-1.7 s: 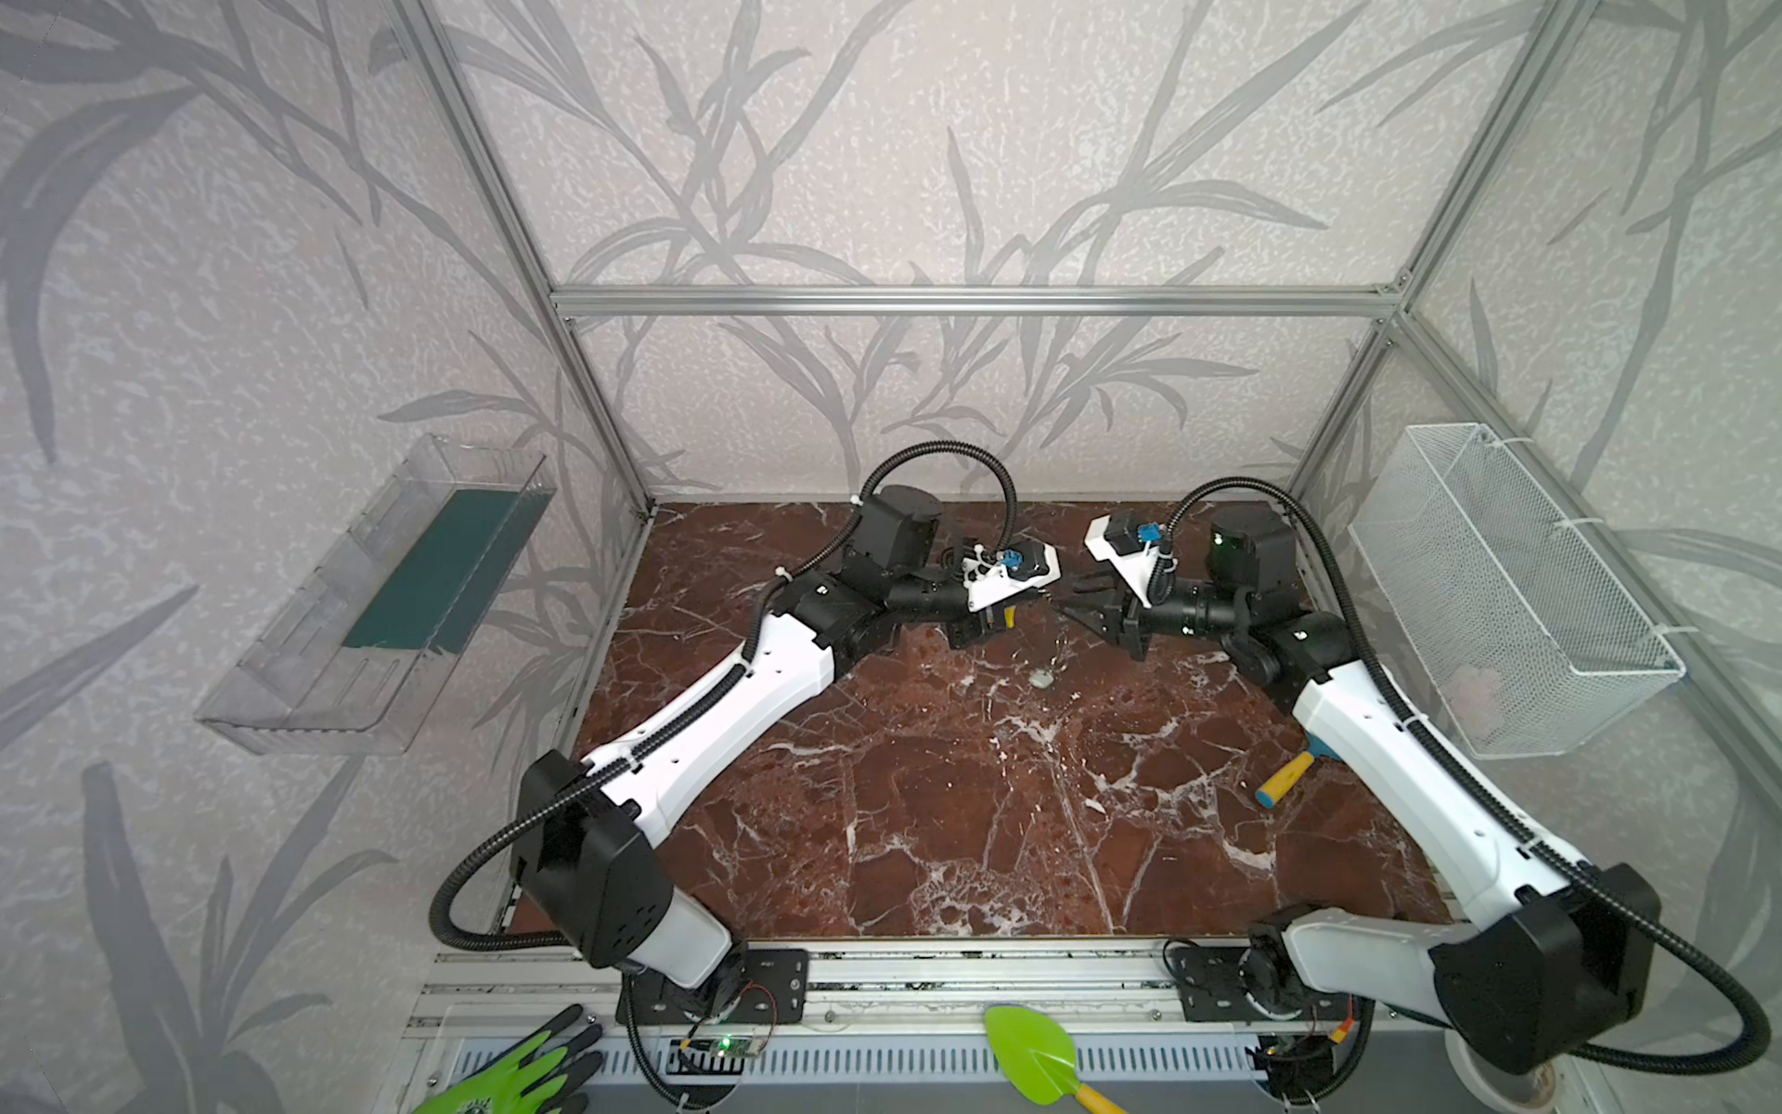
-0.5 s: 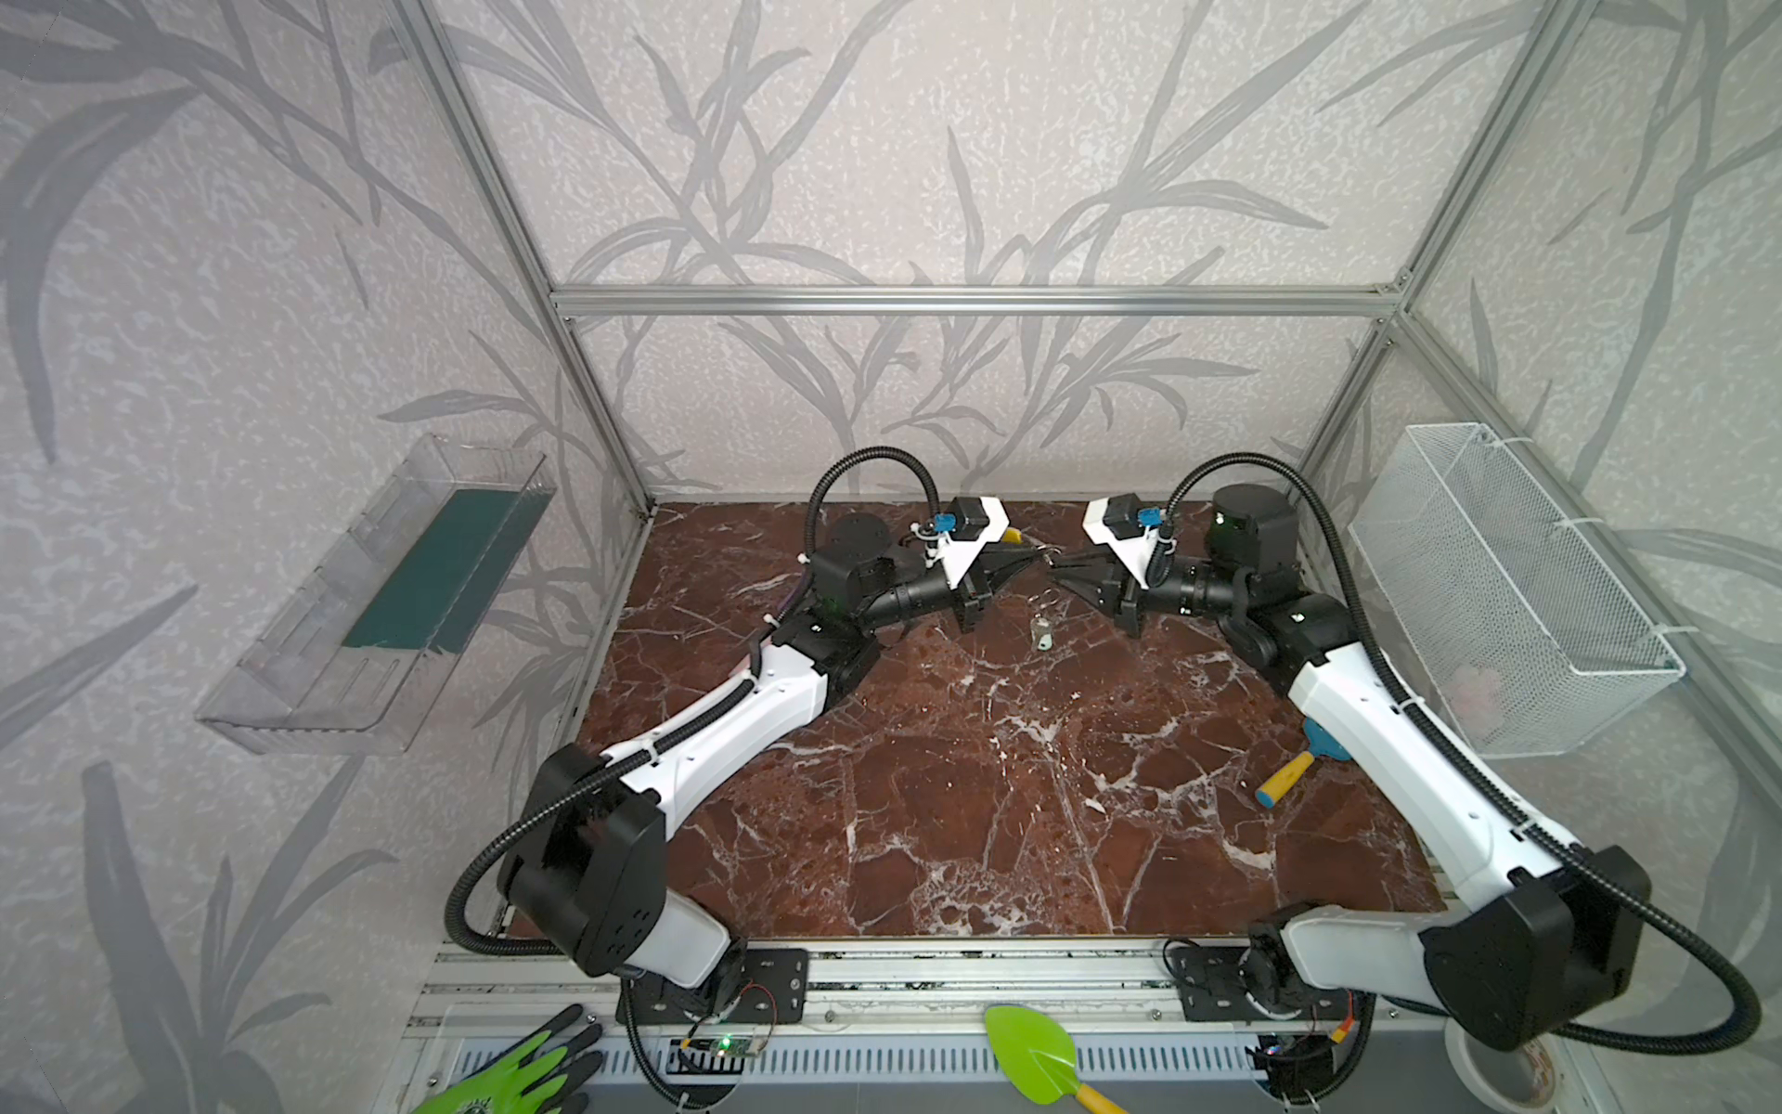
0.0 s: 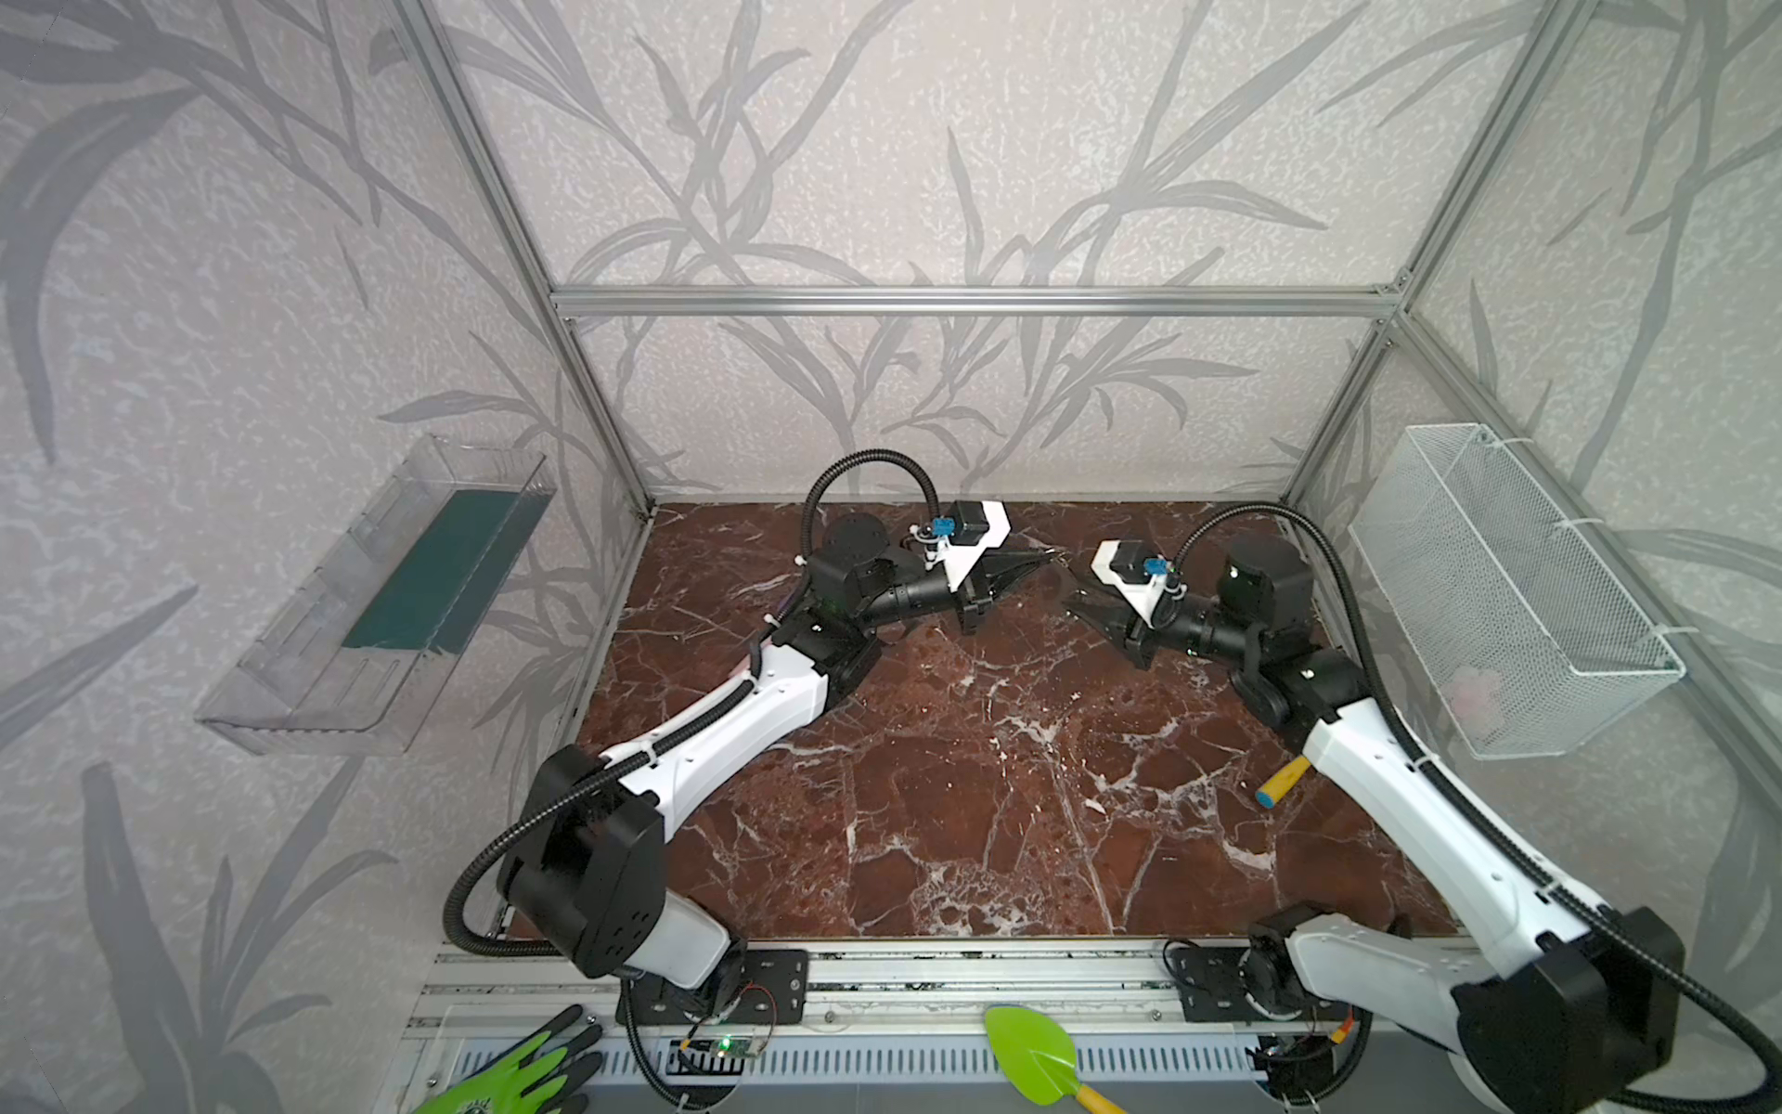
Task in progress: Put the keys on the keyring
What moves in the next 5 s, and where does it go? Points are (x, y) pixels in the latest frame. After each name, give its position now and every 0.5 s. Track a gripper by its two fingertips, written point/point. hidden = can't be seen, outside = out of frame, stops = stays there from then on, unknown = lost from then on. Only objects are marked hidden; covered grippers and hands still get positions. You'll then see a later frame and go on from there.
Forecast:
large metal keyring with yellow grip: (1022, 571) (1020, 584) (1021, 592) (1030, 589) (1043, 595) (1044, 608) (1038, 626) (1030, 641) (1028, 638) (1036, 594) (1039, 576)
key with pale green tag: (1025, 621) (1001, 653) (995, 672) (1039, 653) (1052, 645) (1029, 667) (1023, 682) (1013, 699) (1013, 693) (1018, 627) (1021, 618)
left gripper: (1052, 554)/(1052, 560) (1051, 561)/(1051, 566) (1050, 565)/(1050, 571) (1052, 565)/(1052, 571) (1049, 568)/(1049, 573) (1048, 583)/(1048, 590) (1050, 599)/(1050, 608) (1050, 610)/(1050, 618) (1050, 604)/(1050, 613) (1059, 563)/(1059, 571) (1064, 548)/(1064, 555)
right gripper: (1064, 599)/(1066, 607) (1080, 563)/(1073, 583) (1084, 544)/(1075, 570) (1060, 566)/(1066, 584) (1057, 571)/(1062, 581) (1049, 591)/(1051, 598) (1047, 608)/(1049, 617) (1050, 613)/(1052, 624) (1055, 613)/(1058, 621) (1086, 595)/(1087, 603) (1082, 593)/(1082, 602)

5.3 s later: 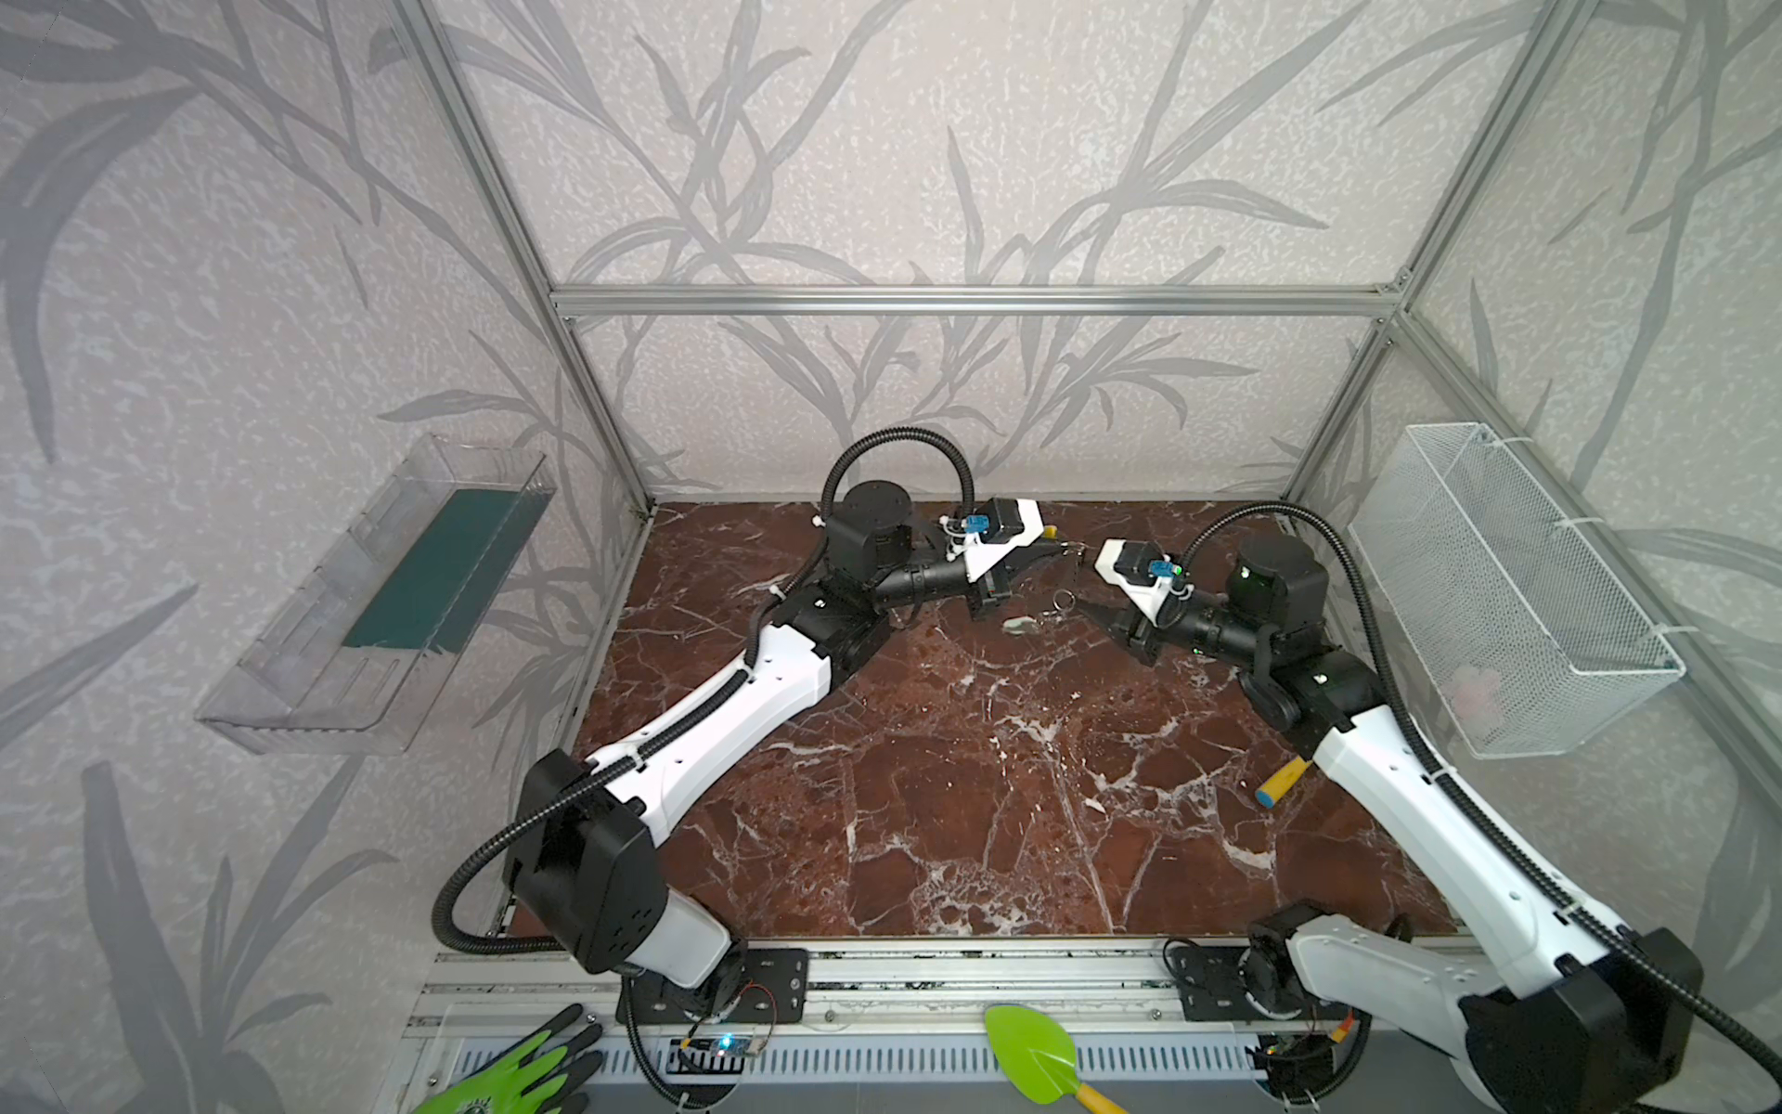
key with pale green tag: (1022, 624) (1057, 628) (1059, 647) (1057, 634) (1053, 643) (1061, 643) (1058, 627) (1055, 612) (1045, 600) (1059, 609) (1064, 622)
right gripper: (1072, 596)/(1072, 604) (1079, 584)/(1077, 593) (1088, 572)/(1085, 580) (1085, 553)/(1082, 562) (1083, 552)/(1080, 560) (1083, 554)/(1080, 563) (1079, 553)/(1076, 561) (1084, 573)/(1081, 581) (1078, 577)/(1075, 585) (1081, 566)/(1078, 575) (1084, 556)/(1081, 566)

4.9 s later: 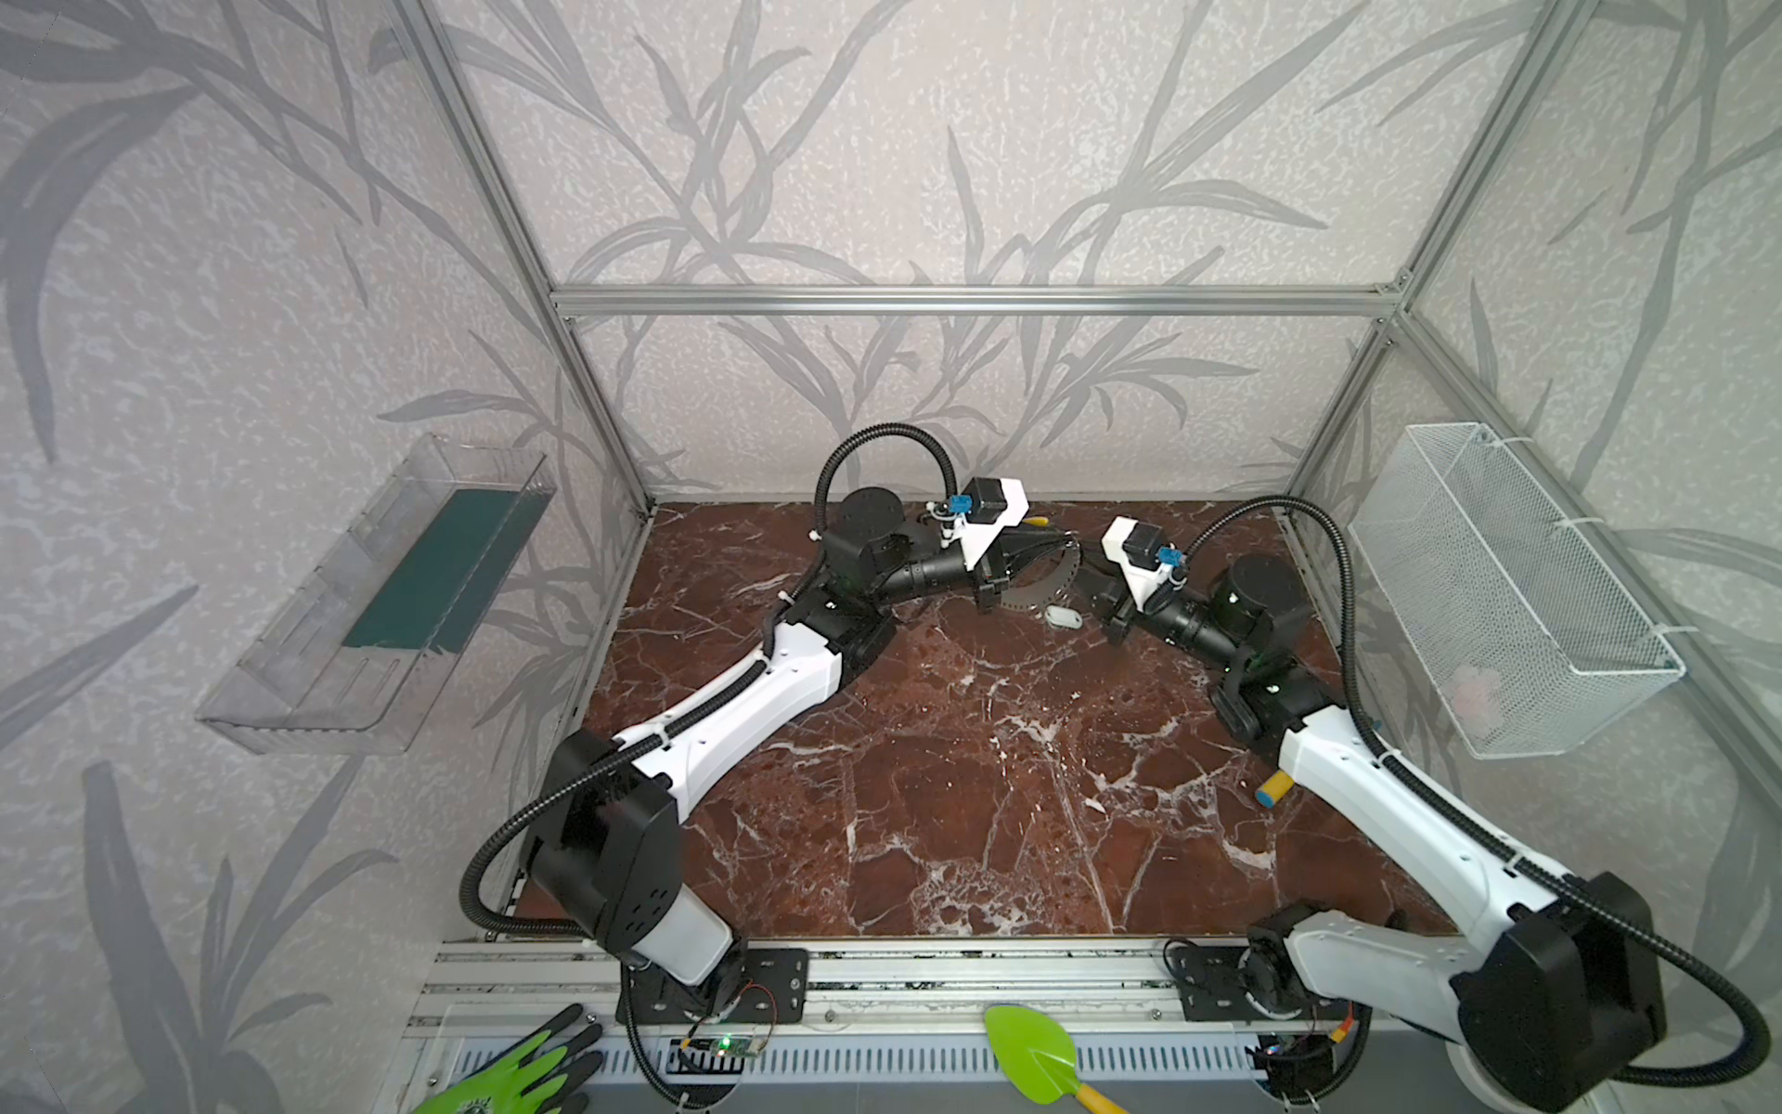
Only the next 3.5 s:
large metal keyring with yellow grip: (1036, 563) (1041, 579) (1018, 599) (941, 640) (971, 675) (1002, 688) stops
key with pale green tag: (1061, 615) (1071, 646) (1033, 661) (928, 692) (926, 703) (941, 685) stops
left gripper: (1069, 532)/(1069, 538) (1063, 540)/(1063, 549) (1035, 556)/(1035, 565) (914, 578)/(917, 588) (831, 598)/(855, 603) (786, 620)/(820, 626) (762, 645)/(797, 648) (747, 654)/(783, 654)
right gripper: (1083, 557)/(1080, 568) (1083, 551)/(1080, 560) (1046, 567)/(1045, 576) (946, 629)/(950, 641) (968, 623)/(978, 641) (1034, 617)/(1047, 646) (1109, 652)/(1105, 672) (1137, 669)/(1126, 689)

